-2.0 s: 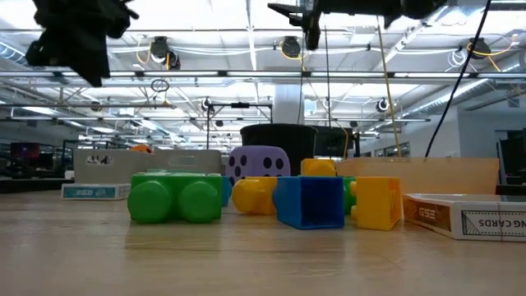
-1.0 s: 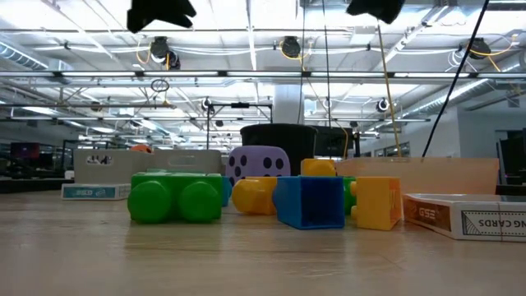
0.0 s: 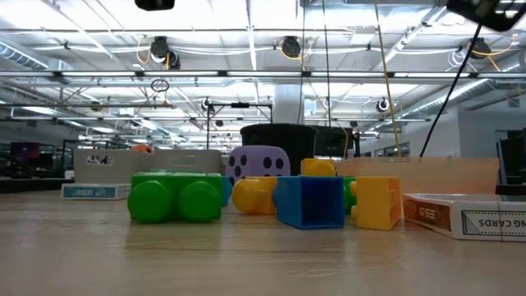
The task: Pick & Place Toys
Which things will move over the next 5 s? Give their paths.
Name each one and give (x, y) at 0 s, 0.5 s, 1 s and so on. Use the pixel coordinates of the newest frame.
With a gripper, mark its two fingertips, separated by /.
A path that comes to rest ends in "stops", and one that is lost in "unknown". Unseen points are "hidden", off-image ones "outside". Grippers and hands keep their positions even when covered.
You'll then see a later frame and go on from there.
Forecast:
robot's right gripper: outside outside/(515, 68) outside outside/(476, 50) (499, 40)/(444, 67) (507, 36)/(432, 76) outside/(477, 167) outside/(485, 213) outside/(467, 215) outside/(465, 216) outside/(469, 216)

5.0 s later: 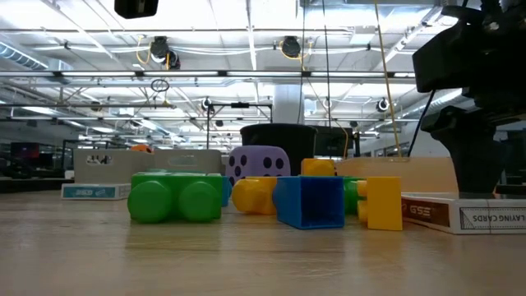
red and white playing card box: (468, 213) (445, 119) (389, 34) (335, 32) (294, 31) (277, 41) (275, 44) (274, 46) (275, 40) (276, 28) (278, 24)
robot's left gripper: outside outside outside outside (262, 21)/(266, 3) (259, 39)/(265, 9) (266, 50)/(273, 26) (266, 47)/(269, 35) (266, 42)/(268, 33) (268, 30)/(269, 20) (270, 23)/(272, 13)
robot's right gripper: outside/(469, 216) outside/(453, 133) (405, 44)/(390, 72) (342, 43)/(345, 57) (300, 37)/(309, 47) (281, 47)/(294, 57) (279, 50)/(292, 59) (280, 51)/(292, 58) (281, 43)/(291, 49) (284, 25)/(293, 31) (290, 25)/(297, 28)

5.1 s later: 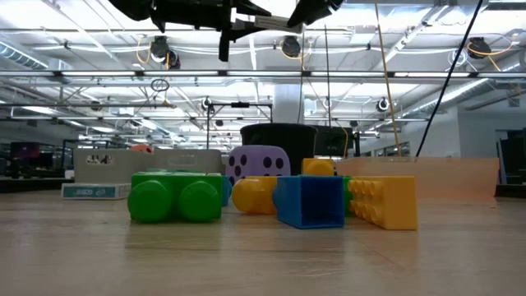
red and white playing card box: (279, 24) (279, 21) (279, 22) (281, 29) (282, 30) (286, 30) (305, 24) (304, 27) (307, 22) (329, 27) (349, 79)
robot's left gripper: (270, 23)/(272, 13) (272, 15)/(273, 5) (272, 16)/(273, 9) (270, 23)/(271, 16) (271, 28)/(272, 22) (275, 22)/(276, 15) (295, 16)/(296, 9) (294, 21)/(295, 14) (288, 32)/(293, 10) (268, 15)/outside outside
robot's right gripper: (290, 25)/(298, 28) (293, 29)/(300, 31) (291, 27)/(297, 27) (288, 10)/(295, 9) (276, 25)/(284, 19) (276, 25)/(287, 21) (291, 37)/(300, 28) (294, 39)/(301, 29) (292, 34)/(300, 24) (317, 35)/(324, 30) (349, 100)/(349, 100)

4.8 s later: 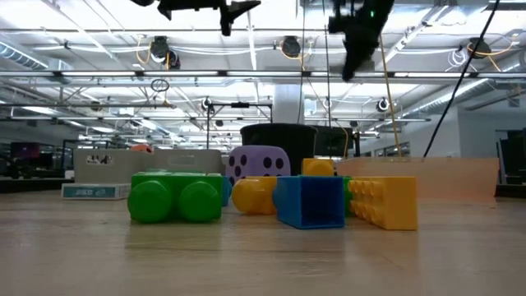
red and white playing card box: (348, 58) (349, 109) (357, 147) (363, 159) (368, 168) hidden hidden hidden hidden hidden hidden
robot's right gripper: (345, 82)/(347, 83) (352, 120)/(350, 119) (364, 155)/(359, 151) (366, 168)/(363, 165) (362, 175)/(359, 171) (362, 177)/(371, 176) (381, 180)/(401, 176) (391, 170)/(414, 168) (405, 178)/(432, 178) (402, 176)/(429, 177) (391, 171)/(419, 175)

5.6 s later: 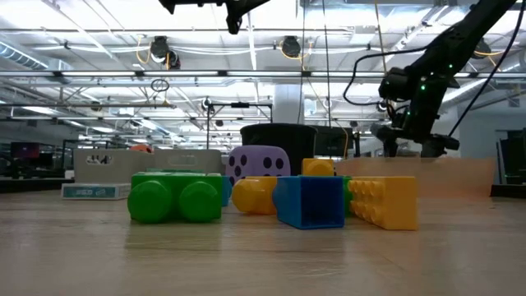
robot's right gripper: (386, 166)/(414, 171) (383, 159)/(409, 164) (370, 159)/(392, 164) (370, 168)/(382, 172) (388, 183)/(398, 186) (397, 184)/(406, 186) (413, 185)/(419, 185) (423, 183)/(425, 183) (410, 167)/(411, 167) (336, 104)/(337, 104) (297, 31)/(297, 31)

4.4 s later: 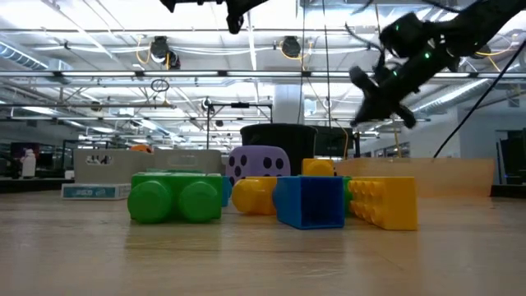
blue and white playing card box: (96, 192) (96, 192) (96, 192) (96, 192) (96, 192) (96, 192) (96, 192) (96, 192) (96, 191) (116, 176) (120, 173)
robot's left gripper: outside outside outside outside (134, 79)/(161, 63) (105, 97)/(139, 91) (78, 134)/(120, 132) (74, 165)/(133, 158) (70, 180)/(129, 179) (79, 197)/(139, 194) (86, 200)/(142, 196)
robot's right gripper: (350, 120)/(350, 120) (303, 45)/(303, 46) outside outside outside outside outside outside outside outside outside

